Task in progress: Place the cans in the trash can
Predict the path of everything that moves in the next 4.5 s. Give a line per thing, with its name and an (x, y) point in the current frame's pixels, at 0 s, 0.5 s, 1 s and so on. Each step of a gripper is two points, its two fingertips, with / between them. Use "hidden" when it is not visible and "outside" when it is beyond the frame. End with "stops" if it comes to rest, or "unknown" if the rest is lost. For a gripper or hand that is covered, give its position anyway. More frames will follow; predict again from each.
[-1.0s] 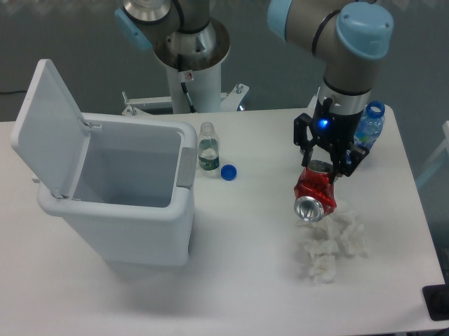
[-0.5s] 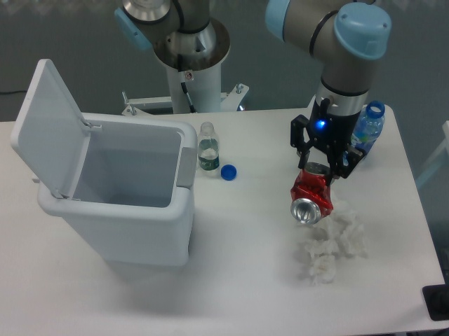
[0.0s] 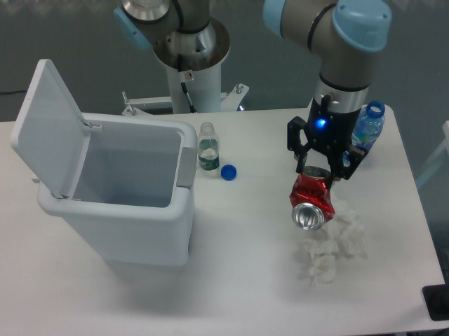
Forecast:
crushed red can: (311, 198) (295, 195) (246, 177) (190, 148) (162, 147) (145, 149) (137, 151) (144, 160) (156, 169) hidden
gripper: (328, 185)/(307, 173) (309, 179)/(286, 169) (254, 163)/(229, 153) (202, 131)/(178, 120) (175, 133)/(153, 121) (159, 136)/(138, 123) (156, 139)/(132, 123) (152, 141)/(127, 124) (158, 142)/(121, 118) (199, 139)/(155, 117)

